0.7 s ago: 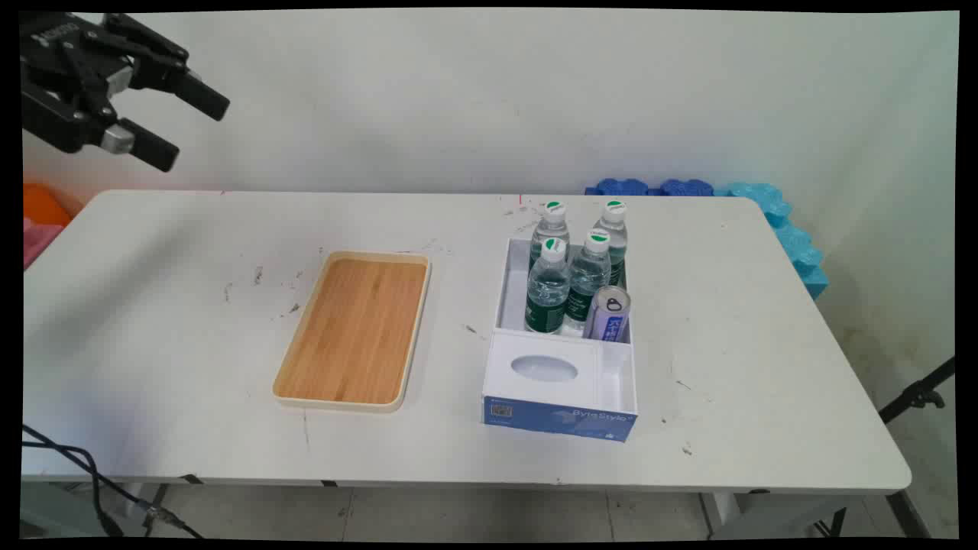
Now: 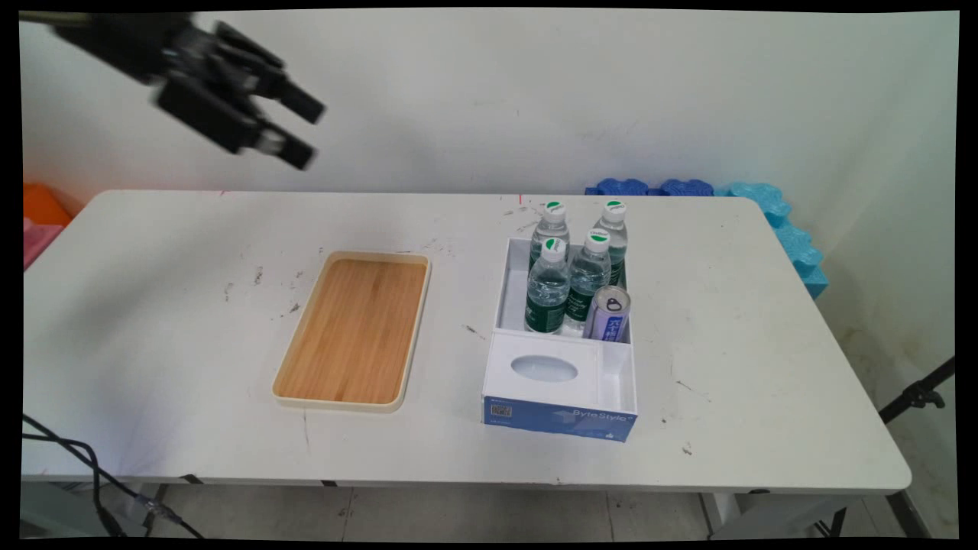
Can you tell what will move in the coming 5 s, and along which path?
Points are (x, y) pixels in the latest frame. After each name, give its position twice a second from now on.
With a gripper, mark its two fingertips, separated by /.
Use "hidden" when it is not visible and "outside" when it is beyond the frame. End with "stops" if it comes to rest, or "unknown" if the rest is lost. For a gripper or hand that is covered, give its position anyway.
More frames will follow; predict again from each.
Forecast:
water bottle with green label: (547, 292) (547, 292) (547, 292) (547, 292) (547, 292) (547, 292) (547, 292) (539, 277) (527, 258) (516, 238) (475, 204)
black robot gripper: (309, 159)/(321, 115) (385, 197)/(395, 168) (461, 235)/(470, 222) (516, 267)/(520, 257) (541, 284)/(543, 271) (552, 292)/(553, 276) (556, 297)/(558, 280) (549, 282)/(551, 267) (536, 261)/(539, 247) (524, 240)/(527, 227) (480, 205)/(485, 193)

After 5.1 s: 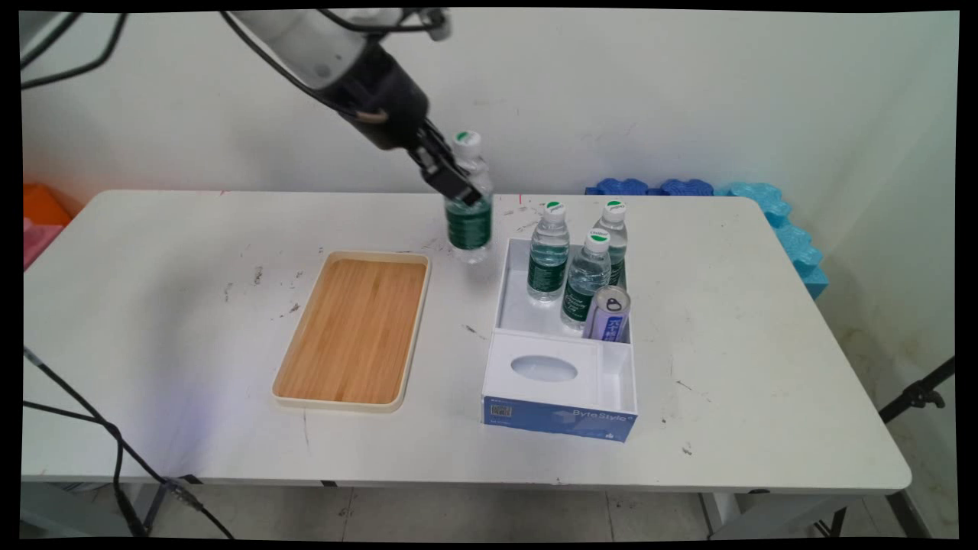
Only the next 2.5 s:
water bottle with green label: (469, 199) (422, 194) (401, 213) (393, 228) (394, 238) (394, 248)
black robot gripper: (474, 200)/(478, 188) (422, 196)/(431, 182) (397, 214)/(409, 200) (387, 228)/(400, 213) (385, 240)/(399, 222) (384, 251)/(399, 230)

